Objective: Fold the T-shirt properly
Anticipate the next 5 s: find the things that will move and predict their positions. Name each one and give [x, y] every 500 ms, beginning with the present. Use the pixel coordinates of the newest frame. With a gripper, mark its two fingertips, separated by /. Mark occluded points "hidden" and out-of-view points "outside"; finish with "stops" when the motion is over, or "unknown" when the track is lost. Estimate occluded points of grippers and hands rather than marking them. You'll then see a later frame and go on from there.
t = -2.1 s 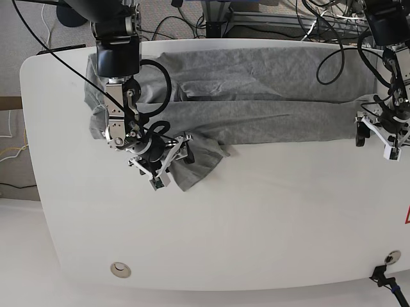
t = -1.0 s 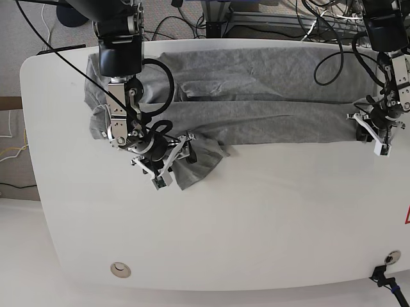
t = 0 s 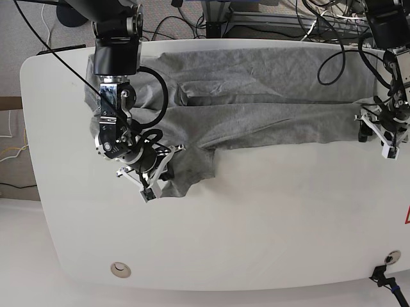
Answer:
grey T-shirt: [221, 105] [221, 105] [225, 108] [227, 112] [236, 127] [231, 131] [231, 130] [231, 130] [231, 130] [233, 135] [236, 136]
robot's left gripper: [382, 148]/[363, 145] [383, 138]/[358, 136] [371, 138]/[368, 138] [371, 161]/[368, 161] [388, 188]/[384, 188] [395, 191]/[391, 190] [373, 178]/[346, 178] [362, 181]/[336, 183] [346, 182]/[343, 182] [346, 194]/[345, 194] [380, 197]/[380, 197]
robot's right gripper: [171, 179]/[170, 180] [171, 179]/[170, 179] [171, 178]/[170, 178] [168, 182]/[167, 183] [152, 213]/[151, 213] [148, 221]/[147, 221] [154, 198]/[153, 198] [158, 189]/[158, 189] [158, 189]/[158, 189] [155, 205]/[154, 205] [149, 214]/[148, 214]

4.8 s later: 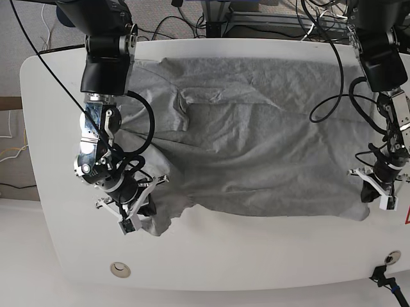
grey T-shirt: [236, 139] [237, 130] [240, 109] [234, 105] [234, 104] [233, 105] [230, 114] [227, 123] [225, 126] [225, 126] [218, 126]
robot's left gripper: [365, 202]/[364, 202] [385, 188]/[385, 188] [391, 156]/[390, 156] [381, 130]/[369, 127] [409, 148]/[385, 142] [379, 145]/[354, 137] [373, 140]/[350, 135] [393, 149]/[369, 145] [383, 125]/[362, 124] [360, 127]/[356, 127] [344, 132]/[341, 131]
robot's right gripper: [152, 213]/[151, 214] [145, 201]/[144, 201] [145, 161]/[144, 162] [148, 132]/[147, 132] [140, 141]/[118, 150] [150, 142]/[150, 142] [150, 145]/[150, 145] [148, 152]/[148, 152] stops

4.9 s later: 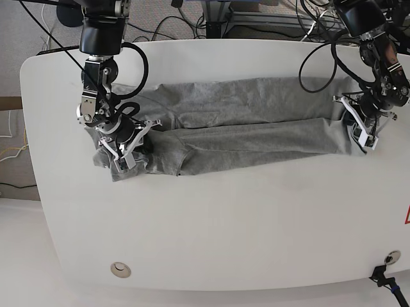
grey T-shirt: [222, 125] [203, 127] [195, 127] [194, 127] [193, 127] [193, 127] [193, 127] [197, 127] [203, 129] [210, 130] [223, 130]
robot's left gripper: [349, 126]/[346, 125] [268, 134]/[265, 133] [249, 139]/[247, 137] [250, 147]/[226, 132] [289, 149]/[266, 132] [294, 137]/[272, 123] [300, 135]/[278, 121] [300, 135]/[278, 120] [299, 135]/[277, 120] [292, 136]/[270, 122] [284, 140]/[261, 126]
robot's right gripper: [148, 152]/[148, 152] [151, 153]/[151, 153] [151, 153]/[151, 153] [152, 153]/[152, 153] [149, 158]/[146, 159] [118, 175]/[86, 174] [106, 153]/[85, 145] [145, 152]/[126, 147] [134, 144]/[132, 143] [185, 157]/[182, 157] [224, 157]/[221, 157]

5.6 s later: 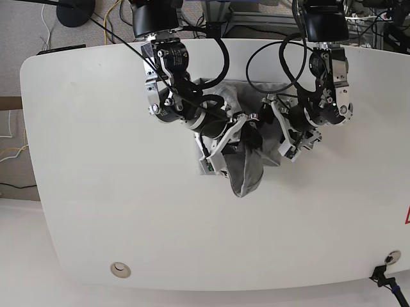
grey T-shirt: [239, 129] [245, 129] [247, 130] [248, 131] [249, 142] [256, 149] [259, 150] [247, 152] [242, 152] stops
robot's left gripper: [278, 143]/[256, 130] [335, 169]/[308, 155] [354, 161]/[327, 147] [272, 118]/[251, 96] [275, 146]/[256, 127] [299, 176]/[278, 156] [281, 129]/[260, 106] [302, 146]/[282, 127] [316, 148]/[294, 129] [344, 125]/[326, 119] [350, 73]/[338, 71]
robot's right gripper: [257, 148]/[254, 148] [289, 148]/[275, 153] [270, 157]/[251, 166] [223, 176]/[222, 177] [204, 152]/[204, 152] [206, 151]/[205, 151] [229, 178]/[229, 178] [209, 154]/[209, 154] [204, 162]/[203, 162] [177, 117]/[177, 117] [157, 65]/[157, 65]

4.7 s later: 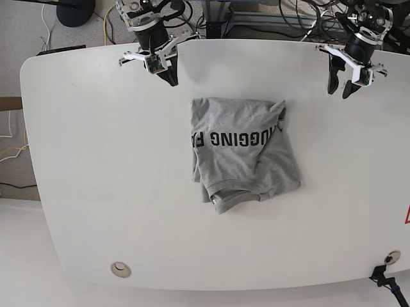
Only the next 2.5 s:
robot's left gripper: [345, 101]/[333, 97] [346, 61]/[334, 60] [325, 18]/[314, 17] [300, 1]/[291, 2] outside outside
robot's right gripper: [174, 91]/[173, 91] [147, 57]/[147, 57] [131, 22]/[130, 22] outside outside outside

